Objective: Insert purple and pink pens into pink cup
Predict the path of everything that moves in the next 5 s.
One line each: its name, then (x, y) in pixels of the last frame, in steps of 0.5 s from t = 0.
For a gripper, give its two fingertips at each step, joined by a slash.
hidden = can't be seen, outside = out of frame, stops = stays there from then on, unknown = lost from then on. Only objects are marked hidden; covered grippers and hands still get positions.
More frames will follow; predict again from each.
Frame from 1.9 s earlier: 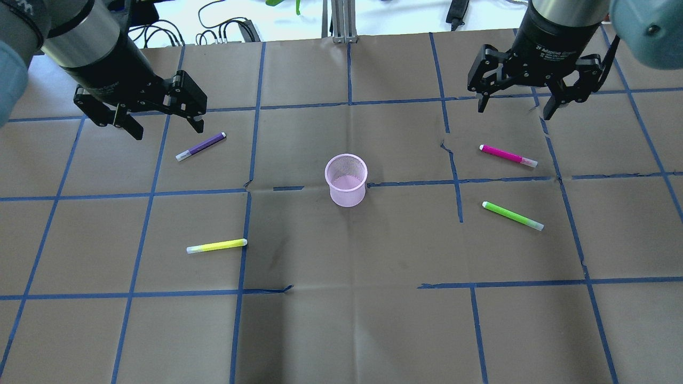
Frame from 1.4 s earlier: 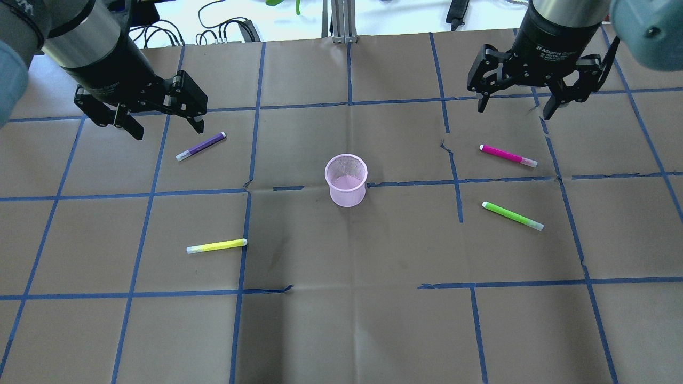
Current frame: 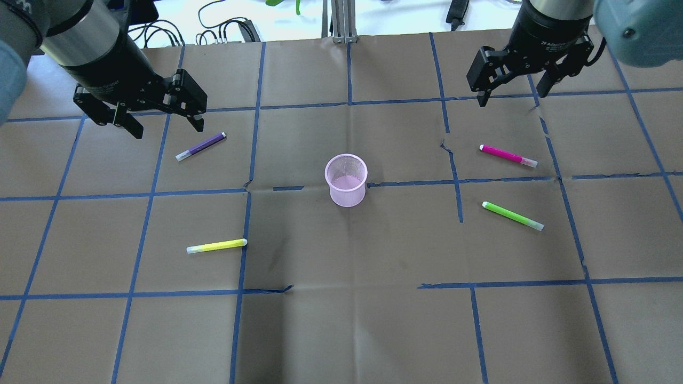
robot's left gripper: (144, 134)/(200, 128) (145, 135)/(200, 129) (145, 136)/(200, 130) (145, 136)/(200, 129) (147, 135)/(200, 137) (159, 130)/(194, 152) (173, 125)/(193, 153) (188, 131)/(205, 156) (196, 133)/(210, 158) (203, 128)/(217, 153) (206, 132)/(216, 150)
robot's right gripper: (484, 102)/(537, 94) (519, 96)/(563, 77) (549, 86)/(577, 56) (564, 108)/(585, 79) (529, 138)/(543, 112) (517, 157)/(529, 133) (504, 161)/(518, 136) (498, 164)/(511, 140) (500, 166)/(513, 141) (502, 162)/(513, 143) (508, 158)/(514, 147)

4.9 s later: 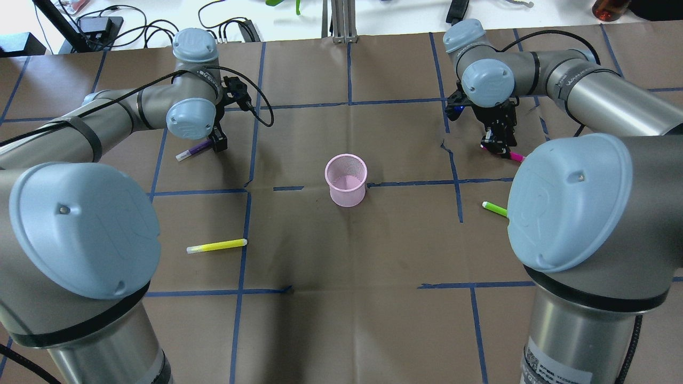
purple pen: (201, 146) (206, 142) (222, 139) (246, 136) (273, 132) (308, 127) (340, 140) (353, 150) (352, 164) (352, 175) (352, 177)
pink pen: (508, 156) (509, 154) (512, 146) (516, 133) (517, 116) (509, 85) (495, 76) (492, 82) (497, 108) stops
robot's left gripper: (206, 132)/(216, 150) (211, 138)/(214, 144) (234, 122)/(237, 128) (259, 113)/(263, 119) (285, 117)/(288, 124) (320, 112)/(324, 119) (353, 127)/(357, 133) (362, 140)/(365, 146) (360, 152)/(363, 159) (357, 153)/(364, 166) (347, 142)/(366, 171)
robot's right gripper: (507, 159)/(514, 146) (510, 157)/(513, 150) (510, 155)/(512, 150) (510, 147)/(512, 143) (522, 116)/(523, 110) (508, 85)/(508, 78) (490, 76)/(489, 68) (494, 94)/(493, 86) (497, 114)/(496, 106) (499, 120)/(498, 112) (499, 120)/(498, 111)

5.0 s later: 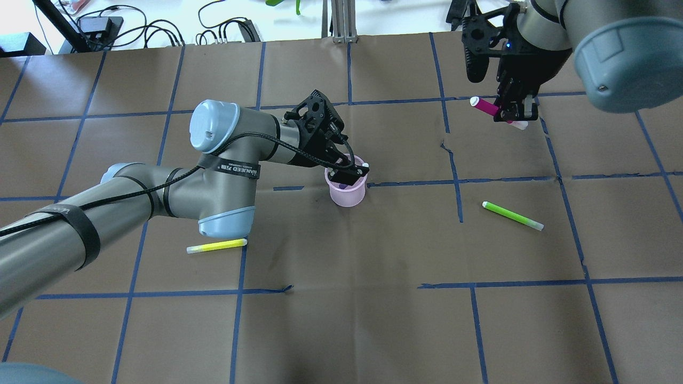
pink pen: (498, 113) (474, 116) (449, 120) (419, 123) (358, 126) (335, 141) (332, 159) (335, 171) (338, 175) stops
robot's left gripper: (346, 141)/(365, 170) (315, 131)/(339, 156) (252, 143)/(284, 160) (202, 152)/(246, 155) (184, 143)/(233, 141) (174, 123)/(225, 125) (159, 123)/(214, 123) (151, 127)/(208, 126) stops
robot's right gripper: (499, 120)/(498, 111) (497, 121)/(496, 113) (475, 129)/(474, 121) (422, 129)/(422, 121) (352, 129)/(354, 122) (327, 147)/(330, 140) (330, 161)/(333, 154) (331, 171)/(334, 164) (322, 166)/(337, 138) (331, 136)/(358, 108) (418, 115)/(461, 104)

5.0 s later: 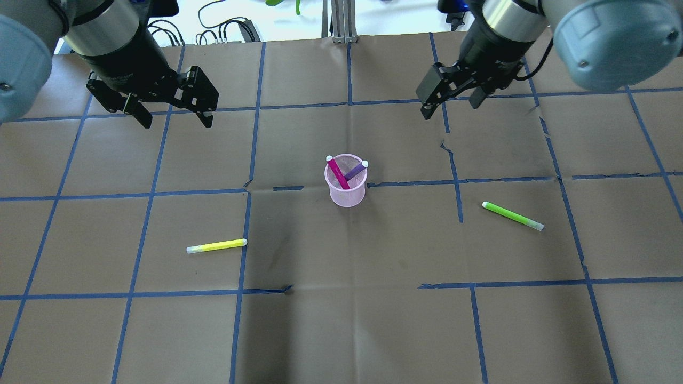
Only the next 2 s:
robot's right gripper: (425, 115)/(469, 106) (475, 120)/(532, 124) (497, 123)/(560, 126) (493, 114)/(554, 117) (487, 110)/(547, 114)

